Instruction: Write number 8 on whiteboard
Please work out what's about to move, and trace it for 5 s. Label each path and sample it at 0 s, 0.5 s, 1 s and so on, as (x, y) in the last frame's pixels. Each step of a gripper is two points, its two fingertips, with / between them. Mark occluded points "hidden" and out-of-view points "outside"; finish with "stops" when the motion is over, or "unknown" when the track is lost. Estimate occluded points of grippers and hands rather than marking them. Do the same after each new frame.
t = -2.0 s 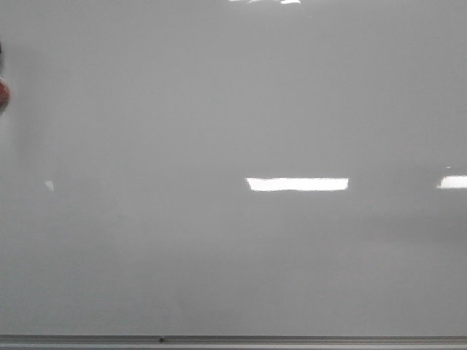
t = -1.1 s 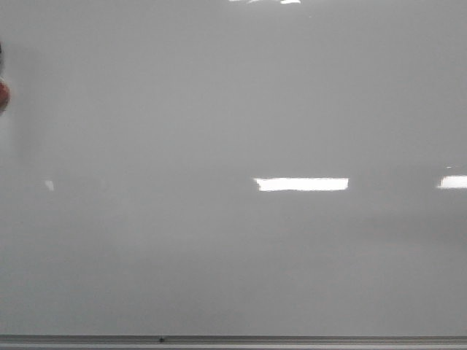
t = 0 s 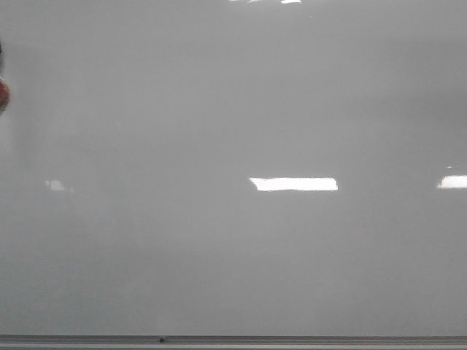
whiteboard marker with red magnet: (1, 90) (1, 90) (1, 90) (1, 90) hidden hidden hidden (147, 60) (228, 97) (232, 102) (231, 104)
robot's left gripper: outside outside outside outside outside/(0, 119) outside outside (125, 102)/(126, 109) (186, 141)/(184, 151) (183, 140)/(181, 151) (182, 127)/(178, 157)
robot's right gripper: outside outside outside outside outside outside outside outside (330, 112)/(328, 84) (280, 87)/(285, 77) (279, 84)/(283, 78)

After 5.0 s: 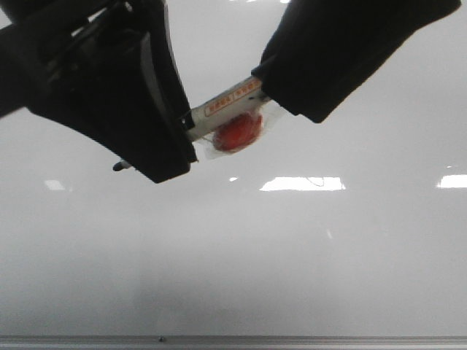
whiteboard marker with red magnet: (231, 104) (305, 54) (378, 5) (367, 25) (355, 44) (344, 64) (339, 64) (389, 76) (417, 96) (412, 99) (215, 46)
robot's left gripper: (180, 122)/(176, 154) (32, 4)/(43, 18) (16, 0)/(31, 8) outside/(35, 5) (20, 1)/(35, 8) (20, 0)/(35, 7) (20, 0)/(35, 7) outside/(143, 11) (345, 74)/(368, 105) (348, 97)/(354, 108) (171, 41)/(176, 50)
robot's right gripper: (279, 85)/(283, 78) (464, 9)/outside outside (362, 21)/(378, 20) (383, 101)/(398, 99) (361, 75)/(376, 74) (335, 77)/(350, 75) outside outside outside outside

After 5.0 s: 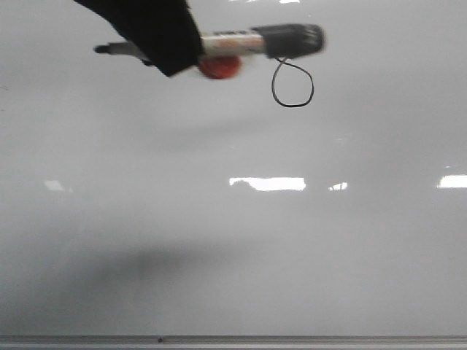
whiteboard marker with red magnet: (216, 46) (134, 62) (51, 78) hidden (1, 117) stops
robot's left gripper: (176, 44)/(181, 52) outside outside outside/(12, 123) outside outside outside outside outside outside outside

